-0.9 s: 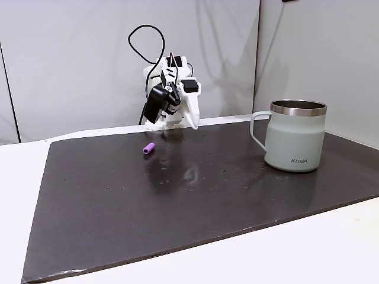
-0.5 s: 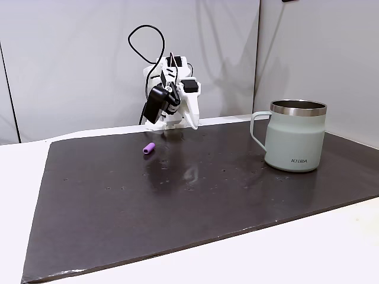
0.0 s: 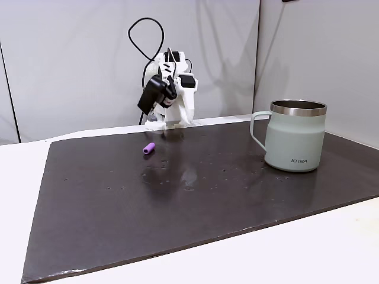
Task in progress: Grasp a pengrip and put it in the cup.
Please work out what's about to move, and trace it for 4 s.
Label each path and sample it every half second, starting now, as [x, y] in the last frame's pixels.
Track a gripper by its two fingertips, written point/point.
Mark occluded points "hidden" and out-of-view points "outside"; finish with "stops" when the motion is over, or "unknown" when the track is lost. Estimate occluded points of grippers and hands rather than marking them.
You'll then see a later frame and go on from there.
purple pen grip: [149, 148] [149, 148] [149, 148] [149, 148] [149, 148] [149, 137] [158, 120] [205, 92] [248, 84]
white robot gripper: [190, 124]/[188, 123] [175, 111]/[170, 110] [165, 119]/[150, 116] [160, 135]/[140, 133] [158, 148]/[139, 147] [155, 139]/[142, 138] [162, 122]/[154, 120] [209, 93]/[202, 91] [252, 85]/[245, 83]

